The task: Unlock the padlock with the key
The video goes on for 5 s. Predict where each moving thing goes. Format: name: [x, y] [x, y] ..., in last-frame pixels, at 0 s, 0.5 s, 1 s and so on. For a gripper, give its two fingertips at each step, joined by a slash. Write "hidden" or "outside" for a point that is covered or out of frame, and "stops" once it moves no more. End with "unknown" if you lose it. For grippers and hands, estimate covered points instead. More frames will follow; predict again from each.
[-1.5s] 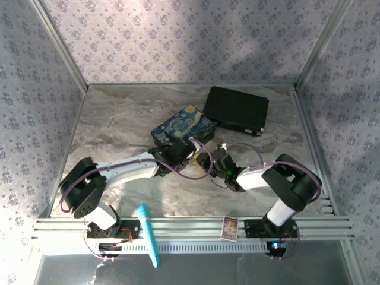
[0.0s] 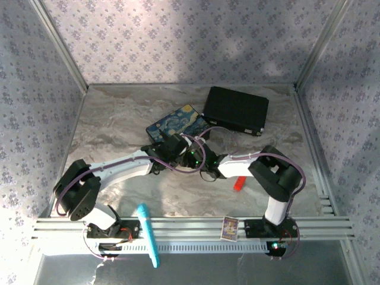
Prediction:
Starry Night painted box: [178, 128] [176, 127] [174, 126] [174, 126] [174, 126] [174, 126] [174, 126] [174, 126] [172, 125] [171, 125] [169, 125]
brass padlock: hidden hidden [184, 154] [186, 155] [186, 154] [187, 153] [189, 151] [191, 150] [191, 148] [192, 146] [192, 145]
robot's left gripper: [170, 151]/[174, 155] [170, 151]/[174, 155] [169, 150]/[173, 155] [168, 150]/[172, 154] [168, 150]/[172, 154] [169, 150]/[173, 154] [169, 150]/[173, 154] [169, 150]/[173, 154] [169, 150]/[173, 154] [168, 150]/[172, 154] [153, 142]/[167, 154]
robot's right gripper: [182, 158]/[193, 159] [185, 157]/[190, 157] [188, 156]/[189, 156] [190, 155]/[190, 155] [191, 155]/[191, 155] [192, 149]/[192, 149] [193, 149]/[193, 149] [195, 150]/[195, 150] [195, 149]/[195, 149] [199, 152]/[199, 152] [193, 145]/[203, 150]

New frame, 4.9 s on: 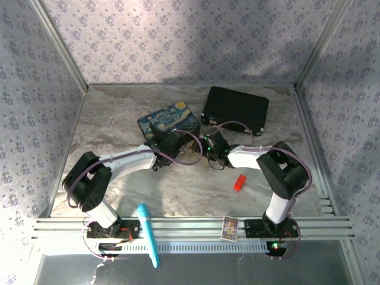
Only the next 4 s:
brass padlock: [192, 145] hidden hidden hidden hidden hidden [210, 167] stops
robot's left gripper: [155, 143]/[168, 153] [148, 143]/[165, 153] [140, 147]/[159, 155] [140, 148]/[160, 155] [131, 149]/[152, 151] [129, 150]/[149, 149] [107, 144]/[130, 138] [91, 150]/[112, 143] [104, 144]/[124, 140]
robot's right gripper: [195, 145]/[203, 150] [191, 146]/[203, 149] [194, 149]/[204, 150] [198, 150]/[208, 151] [202, 153]/[208, 153] [206, 169]/[217, 169] [216, 142]/[238, 141] [267, 142]/[287, 147] [256, 137]/[276, 139]

